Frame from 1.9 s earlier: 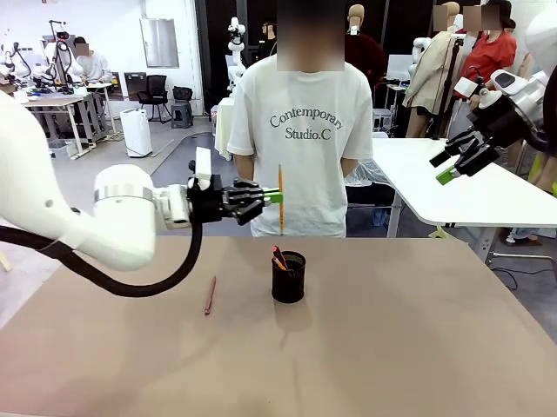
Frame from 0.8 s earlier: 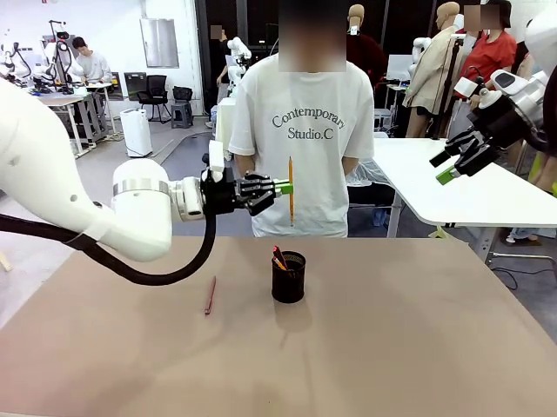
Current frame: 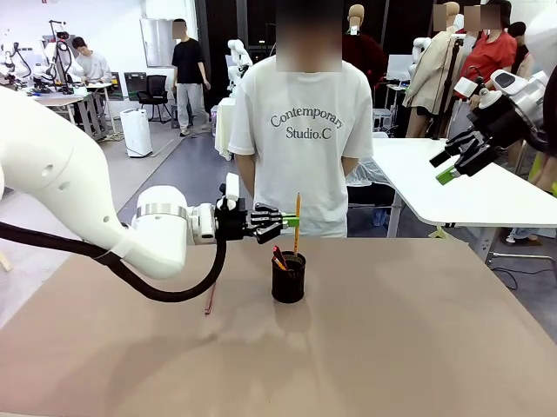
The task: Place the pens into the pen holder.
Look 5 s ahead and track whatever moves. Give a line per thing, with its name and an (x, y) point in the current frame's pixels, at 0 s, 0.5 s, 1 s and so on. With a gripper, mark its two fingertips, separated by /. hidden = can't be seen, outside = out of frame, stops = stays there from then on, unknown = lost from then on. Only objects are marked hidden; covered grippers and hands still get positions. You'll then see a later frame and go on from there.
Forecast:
orange pencil: (297, 224) (299, 252) (297, 268) (293, 273) stops
robot's left gripper: (300, 221)/(299, 219) (300, 229)/(299, 223) (299, 231)/(295, 213) (296, 233)/(292, 210) (295, 233)/(291, 210) (276, 237)/(272, 213) (245, 237)/(238, 215) (217, 252)/(202, 235) (216, 255)/(201, 238) (214, 257)/(197, 240) (200, 264)/(171, 250)

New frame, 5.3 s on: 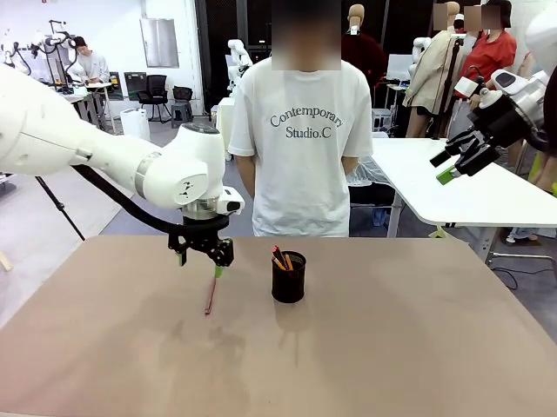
pink pen: (211, 295) (211, 295) (211, 295) (211, 295) (211, 295) (211, 295) (211, 295) (219, 291) (229, 286) (229, 268) (232, 244)
robot's left gripper: (216, 275)/(184, 263) (234, 277)/(201, 274) (234, 278)/(201, 275) (231, 282)/(198, 279) (228, 287)/(196, 285) (228, 290)/(197, 288) (221, 291)/(204, 290) (214, 290)/(210, 290) (236, 286)/(233, 286) (237, 265)/(235, 266) (241, 238)/(240, 237)

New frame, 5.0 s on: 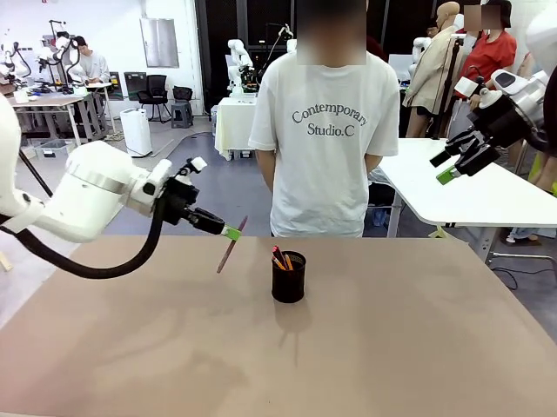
pink pen: (232, 244) (228, 248) (238, 236) (272, 211) (292, 226) (294, 235) (295, 237) (292, 244) (290, 277) stops
robot's left gripper: (241, 238)/(240, 237) (234, 242)/(235, 241) (244, 228)/(244, 226) (274, 205)/(274, 203) (294, 220)/(294, 217) (297, 230)/(298, 228) (297, 231)/(297, 228) (295, 238)/(295, 235) (294, 241)/(295, 230) (290, 246)/(291, 224) (289, 246)/(290, 224)

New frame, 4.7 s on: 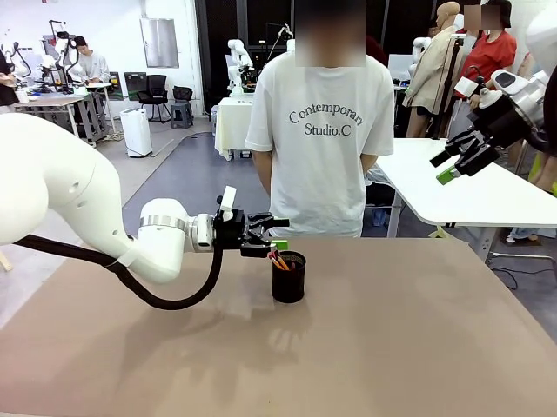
robot's left gripper: (289, 246)/(290, 224) (289, 246)/(290, 224) (287, 244)/(288, 222) (256, 229)/(259, 208) (233, 237)/(236, 216) (199, 241)/(202, 220) (187, 221)/(188, 202) (173, 203)/(176, 185) (170, 197)/(173, 179) stops

